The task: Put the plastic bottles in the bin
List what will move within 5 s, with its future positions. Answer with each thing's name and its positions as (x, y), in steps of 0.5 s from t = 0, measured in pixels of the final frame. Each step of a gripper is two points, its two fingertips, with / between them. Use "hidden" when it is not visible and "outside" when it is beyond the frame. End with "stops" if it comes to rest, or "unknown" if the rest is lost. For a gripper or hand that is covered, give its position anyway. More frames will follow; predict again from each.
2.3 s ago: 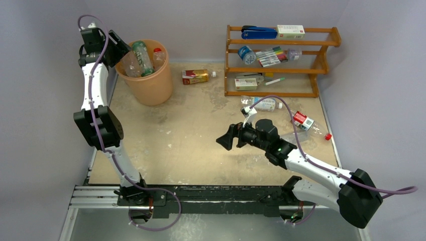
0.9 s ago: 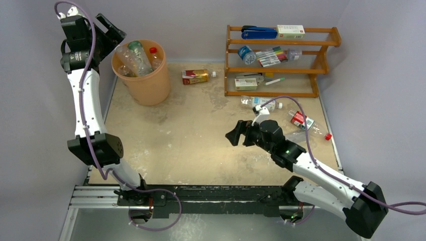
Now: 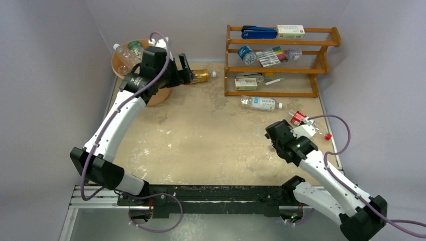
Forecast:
small clear bottle with pale cap: hidden (291, 139) (291, 139) (286, 137) (268, 137) (241, 141) (224, 139) (220, 129) (219, 119) (219, 111) (218, 112)
robot's left gripper: (175, 80)/(193, 76) (183, 101)/(202, 100) (192, 121)/(211, 122) (198, 132)/(217, 135) (197, 145)/(215, 147) (194, 151)/(210, 152) (194, 155)/(209, 155) (199, 159)/(213, 159) (201, 161)/(214, 163) (201, 162)/(214, 164) (202, 159)/(215, 160)
robot's right gripper: (273, 134)/(287, 150) (288, 130)/(299, 147) (287, 130)/(296, 142) (281, 130)/(289, 140) (265, 130)/(272, 137) (233, 141)/(242, 145) (212, 141)/(222, 143) (213, 131)/(223, 134) (214, 117)/(225, 121) (215, 109)/(224, 113) (213, 110)/(221, 113)

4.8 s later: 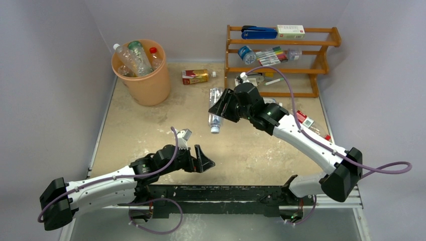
small clear bottle with pale cap: (216, 110) (222, 118) (228, 125) (233, 135) (236, 143) (237, 144) (227, 128) (210, 104) (177, 63) (154, 51) (149, 51)
robot's left gripper: (201, 161)/(214, 163) (207, 155)/(220, 154) (219, 146)/(226, 140) (221, 136)/(233, 132) (225, 135)/(239, 133) (228, 134)/(237, 133) (226, 124)/(236, 123) (204, 88)/(214, 86) (167, 47)/(177, 42) (133, 36)/(143, 30) (130, 38)/(140, 33)
robot's right gripper: (211, 110)/(220, 113) (221, 115)/(228, 115) (226, 128)/(232, 126) (229, 140)/(235, 137) (233, 148)/(238, 145) (232, 150)/(238, 148) (232, 151)/(240, 147) (235, 155)/(244, 150) (237, 157)/(244, 153) (238, 160)/(246, 157) (238, 161)/(245, 158)

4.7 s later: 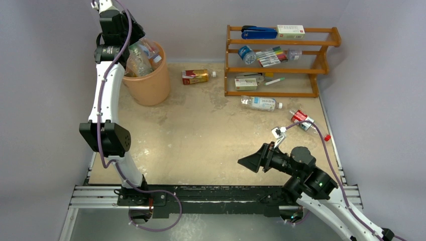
robot's left gripper: (130, 34)/(141, 28) (133, 41)/(143, 36) (139, 43)/(152, 38) (141, 48)/(154, 42) (134, 46)/(148, 39) (149, 55)/(166, 47) (175, 94)/(192, 90) (185, 101)/(201, 99) (186, 105)/(203, 103) (186, 108)/(203, 106) (183, 112)/(201, 111)
robot's right gripper: (238, 160)/(246, 158) (238, 161)/(245, 159) (237, 162)/(245, 160) (237, 162)/(245, 160) (237, 162)/(245, 161) (242, 154)/(254, 155) (265, 130)/(279, 143) (270, 111)/(283, 129) (294, 105)/(299, 125) (300, 114)/(299, 132) (302, 110)/(299, 128)

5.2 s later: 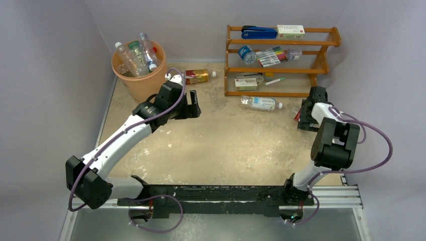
large bottle with red label and red cap: (313, 119) (309, 118) (304, 118) (289, 118) (269, 115) (247, 115) (227, 117) (214, 122) (210, 125) (208, 119) (195, 100)
robot's left gripper: (183, 112)/(200, 111) (181, 114)/(199, 113) (182, 116)/(200, 115) (194, 118)/(210, 115) (206, 110)/(218, 106) (209, 108)/(219, 103) (209, 109)/(220, 104) (207, 114)/(219, 109) (206, 114)/(217, 110) (206, 113)/(214, 110) (199, 100)/(210, 98)
robot's right gripper: (303, 109)/(300, 126) (302, 114)/(301, 124) (294, 115)/(296, 126) (282, 120)/(289, 129) (262, 124)/(269, 126) (245, 128)/(252, 127) (225, 129)/(233, 127) (206, 135)/(213, 132) (205, 136)/(214, 132) (204, 136)/(214, 132) (213, 135)/(226, 129)

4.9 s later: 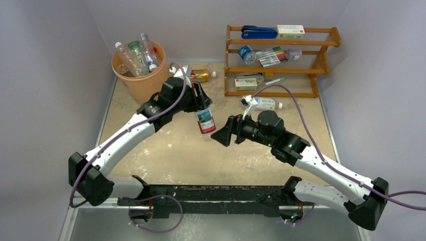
large bottle with red label and red cap: (204, 112) (172, 70) (134, 59) (110, 57) (112, 56) (116, 57) (120, 62) (120, 63) stops
robot's left gripper: (200, 103)/(211, 101) (165, 57)/(176, 53) (97, 44)/(108, 36) (92, 50)/(102, 41) (92, 48)/(101, 40) (96, 44)/(105, 35) (108, 60)/(116, 52) (107, 67)/(120, 54) (97, 56)/(111, 41) (111, 48)/(127, 35) (174, 72)/(194, 69)
robot's right gripper: (212, 135)/(224, 129) (219, 142)/(232, 137) (220, 147)/(233, 142) (218, 153)/(230, 149) (215, 155)/(227, 151) (215, 154)/(226, 151) (216, 156)/(227, 153) (216, 156)/(227, 153) (216, 156)/(227, 153) (221, 154)/(232, 151) (235, 136)/(251, 139)

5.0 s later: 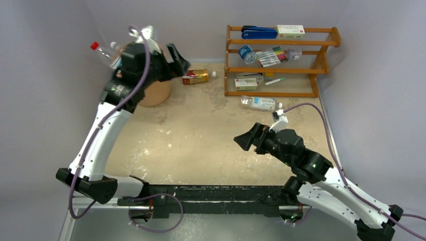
clear bottle with blue and white label: (261, 103) (261, 103) (261, 103) (261, 103) (261, 103) (260, 104) (258, 112) (245, 117) (233, 122) (220, 132) (220, 134)
robot's left gripper: (169, 68)/(188, 63) (197, 103)/(216, 105) (207, 122)/(226, 127) (205, 129)/(224, 132) (204, 130)/(222, 133) (202, 129)/(221, 132) (200, 130)/(219, 133) (206, 118)/(225, 124) (212, 121)/(230, 130) (216, 121)/(233, 131) (215, 119)/(231, 127)
robot's right gripper: (235, 138)/(249, 140) (260, 109)/(274, 120) (279, 105)/(287, 117) (280, 105)/(284, 118) (278, 103)/(280, 116) (276, 99)/(277, 108) (276, 105)/(277, 110) (259, 99)/(263, 102) (236, 97)/(240, 97) (222, 106)/(225, 106) (219, 108)/(222, 107)

